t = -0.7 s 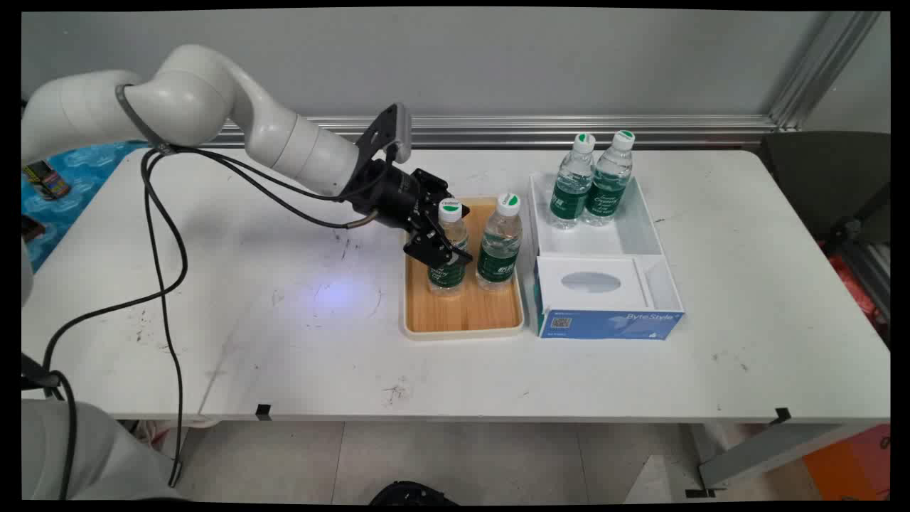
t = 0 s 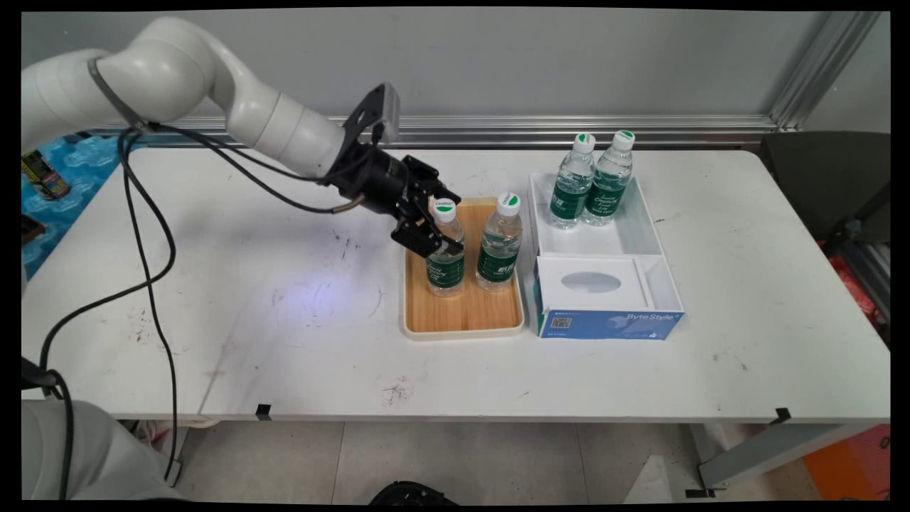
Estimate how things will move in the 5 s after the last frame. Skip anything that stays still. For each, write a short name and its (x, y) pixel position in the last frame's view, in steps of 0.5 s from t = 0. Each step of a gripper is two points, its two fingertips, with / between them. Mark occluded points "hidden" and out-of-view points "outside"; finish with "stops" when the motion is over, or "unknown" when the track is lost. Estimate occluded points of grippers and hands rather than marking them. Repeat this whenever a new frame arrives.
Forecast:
water bottle with green label: (572, 183) (572, 183) (572, 183) (572, 183) (572, 183) (572, 183) (572, 183) (572, 183) (570, 180) (566, 170) (562, 161)
black robot gripper: (462, 249)/(461, 201) (502, 209)/(496, 162) (542, 170)/(532, 123) (578, 139)/(564, 94) (595, 146)/(580, 103) (605, 156)/(591, 115) (602, 169)/(588, 130) (597, 173)/(585, 143) (593, 166)/(584, 145) (590, 151)/(582, 132) (587, 135)/(580, 118)

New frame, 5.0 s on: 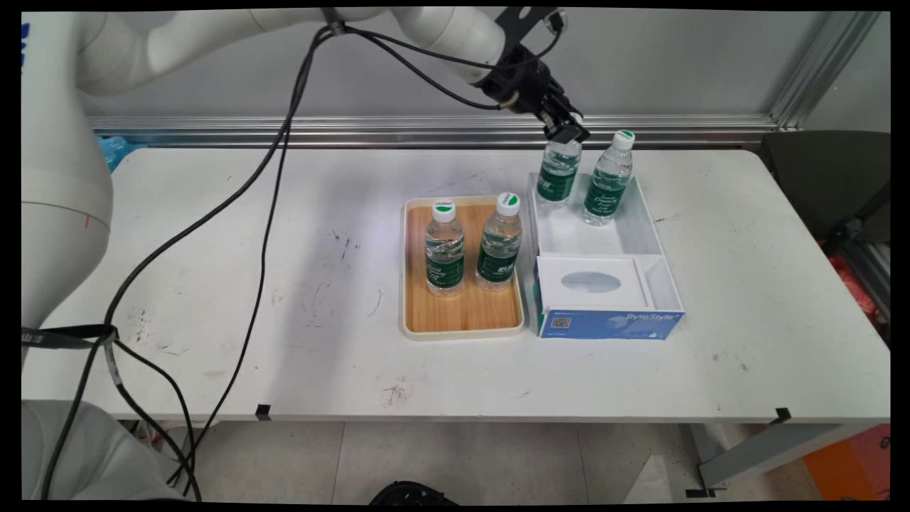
water bottle with green label: (562, 161) (556, 162) (554, 161) (558, 153) (563, 143) (555, 133) (527, 140) (494, 152) (491, 166) (494, 178) (495, 189)
black robot gripper: (587, 135)/(580, 118) (578, 134)/(572, 116) (574, 132)/(569, 113) (582, 121)/(576, 102) (591, 107)/(584, 88) (585, 95)/(578, 76) (557, 100)/(551, 80) (521, 114)/(516, 95) (515, 129)/(510, 111) (517, 145)/(512, 127) (519, 160)/(515, 141)

